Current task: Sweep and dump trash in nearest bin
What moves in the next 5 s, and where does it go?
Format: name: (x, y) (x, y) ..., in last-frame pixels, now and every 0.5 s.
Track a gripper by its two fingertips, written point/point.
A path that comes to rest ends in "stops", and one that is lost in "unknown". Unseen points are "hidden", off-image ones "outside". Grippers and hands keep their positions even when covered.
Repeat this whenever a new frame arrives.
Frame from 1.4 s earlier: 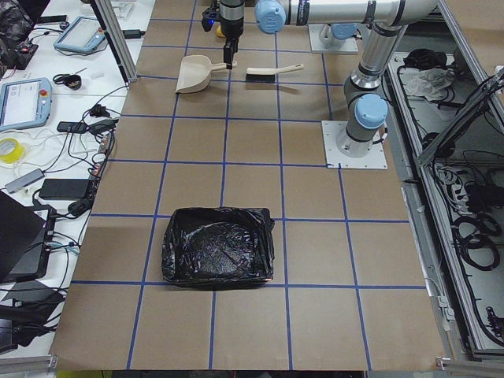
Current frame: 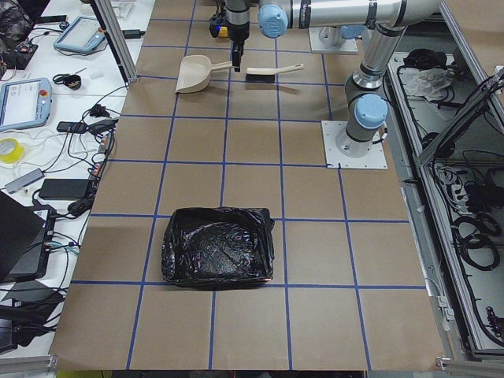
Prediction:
robot's left gripper: (238, 72)/(241, 57) (248, 76)/(251, 60) (261, 80)/(264, 65) (270, 74)/(273, 59) (277, 74)/(280, 60) (282, 73)/(283, 59) (284, 73)/(285, 60) (288, 73)/(288, 60) (289, 76)/(289, 64) (290, 78)/(290, 68) (291, 76)/(290, 70)
robot's right gripper: (226, 27)/(228, 17) (213, 47)/(214, 36) (218, 61)/(219, 50) (224, 72)/(224, 61) (226, 75)/(226, 64) (227, 75)/(227, 65) stops

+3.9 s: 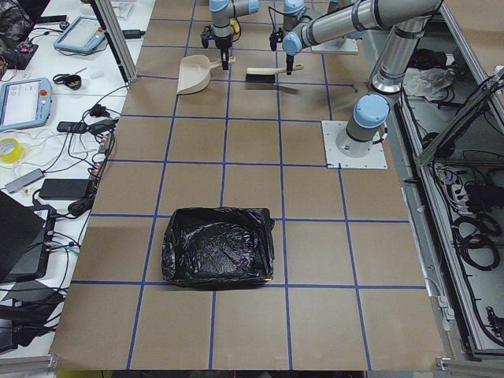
beige dustpan: (198, 72) (198, 73) (198, 73) (198, 73) (198, 73) (195, 66) (192, 56) (188, 47) (191, 36) (195, 25) (199, 14)
beige hand brush with black bristles: (269, 74) (269, 74) (269, 74) (270, 73) (271, 73) (268, 74) (264, 76) (260, 78) (248, 74) (234, 67) (219, 61)
robot's left gripper: (289, 75)/(289, 63) (290, 78)/(290, 68) (290, 76)/(290, 70) (291, 75)/(290, 71) (293, 74)/(293, 70) (296, 70)/(295, 66) (292, 72)/(292, 69) (287, 75)/(286, 72) (268, 74)/(266, 70) (249, 66)/(247, 63) (240, 58)/(238, 54)
robot's right gripper: (228, 72)/(228, 70) (228, 71)/(228, 70) (229, 74)/(229, 67) (227, 74)/(228, 66) (227, 73)/(227, 66) (226, 72)/(227, 67) (226, 71)/(226, 67) (218, 51)/(218, 47) (216, 21)/(216, 17) (217, 5)/(215, 1) outside

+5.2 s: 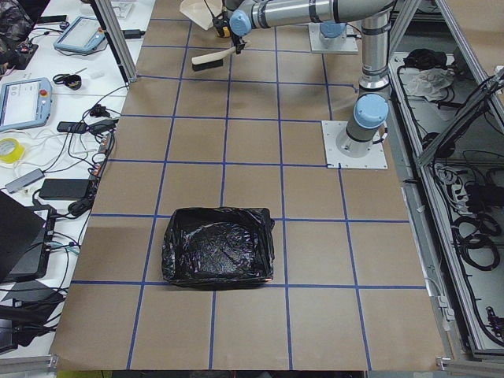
beige dustpan: (200, 10) (206, 7) (212, 4) (218, 3) (224, 7) (226, 10) (227, 12) (228, 13) (229, 14) stops
beige hand brush with black bristles: (215, 59) (218, 53) (221, 46) (224, 41) (227, 39) (229, 37) (228, 36) (229, 32) (231, 26) (232, 21) (235, 17)
orange-yellow lump: (224, 31) (224, 31) (224, 31) (224, 31) (224, 31) (224, 30) (224, 30) (223, 26) (222, 21) stops
robot's left gripper: (239, 55)/(237, 51) (239, 46)/(237, 42) (242, 41)/(240, 38) (245, 37)/(243, 34) (249, 33)/(247, 30) (252, 33)/(250, 30) (250, 32)/(248, 29) (248, 33)/(247, 29) (248, 30)/(247, 27) (252, 23)/(252, 20) (256, 19)/(256, 15)

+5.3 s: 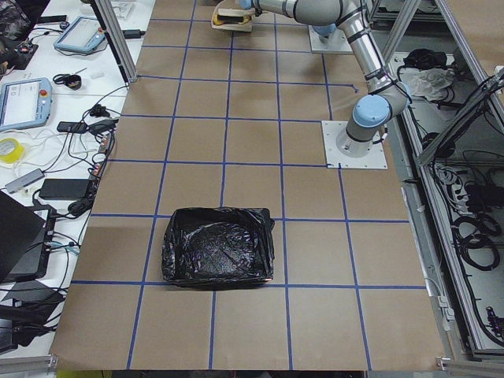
beige hand brush with black bristles: (236, 14) (237, 12) (235, 14) (230, 22) (226, 40) (227, 56) (242, 67) (251, 72) (254, 73) (255, 74) (257, 76)
robot's left gripper: (257, 17)/(257, 13) (258, 16)/(258, 11) (261, 15)/(261, 11) (249, 21)/(248, 17) (240, 38)/(239, 34) (251, 60)/(251, 57) (267, 70)/(267, 66) (275, 72)/(275, 68) (276, 73)/(276, 70) (278, 76)/(278, 72) (279, 77)/(279, 73)

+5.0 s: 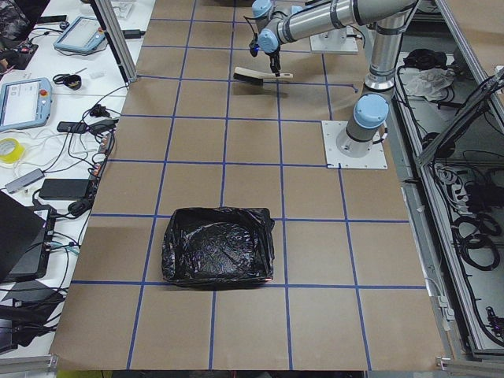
beige dustpan: hidden hidden hidden hidden hidden hidden hidden hidden (185, 11) (180, 30) (174, 49)
robot's left gripper: (279, 77)/(279, 72) (274, 74)/(275, 66) (250, 61)/(251, 48) (224, 76)/(225, 61) (229, 82)/(229, 65) (233, 81)/(233, 65) (234, 76)/(236, 60) (235, 73)/(237, 58) (236, 73)/(238, 57) (237, 74)/(239, 58) (239, 75)/(241, 60)
robot's right gripper: outside outside outside outside outside outside outside outside outside (202, 18)/(201, 15) (203, 47)/(203, 43)

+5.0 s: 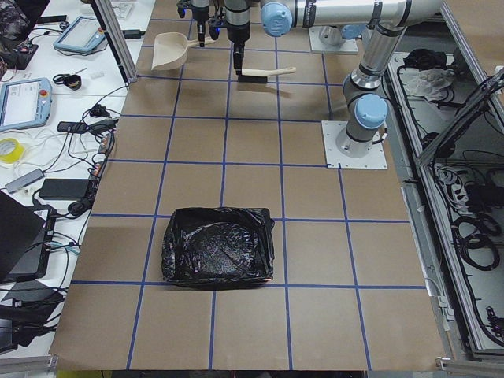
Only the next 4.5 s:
beige dustpan: (174, 50) (184, 63) (191, 72) (194, 72) (197, 72) (200, 71) stops
robot's right gripper: (204, 48)/(204, 44) (217, 64)/(216, 60) (218, 69)/(218, 64) (221, 71)/(221, 67) (224, 69)/(224, 65) (229, 69)/(229, 64) stops

